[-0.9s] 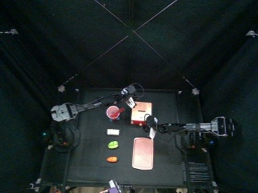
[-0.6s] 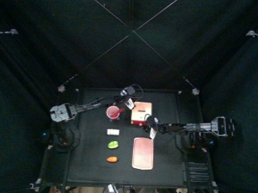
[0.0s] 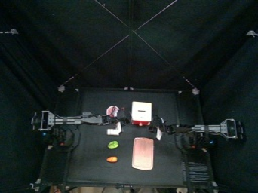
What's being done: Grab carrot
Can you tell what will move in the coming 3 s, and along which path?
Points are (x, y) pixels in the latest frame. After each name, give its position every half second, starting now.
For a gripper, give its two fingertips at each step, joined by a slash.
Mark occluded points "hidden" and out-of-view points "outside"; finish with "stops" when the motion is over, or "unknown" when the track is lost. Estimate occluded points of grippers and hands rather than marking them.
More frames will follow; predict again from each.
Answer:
left gripper: (128, 122)/(128, 120) (120, 141)/(121, 133) (111, 160)/(115, 147) (110, 165)/(114, 154) (110, 164)/(113, 154) stops
right gripper: (150, 128)/(149, 130) (155, 129)/(154, 130) stops

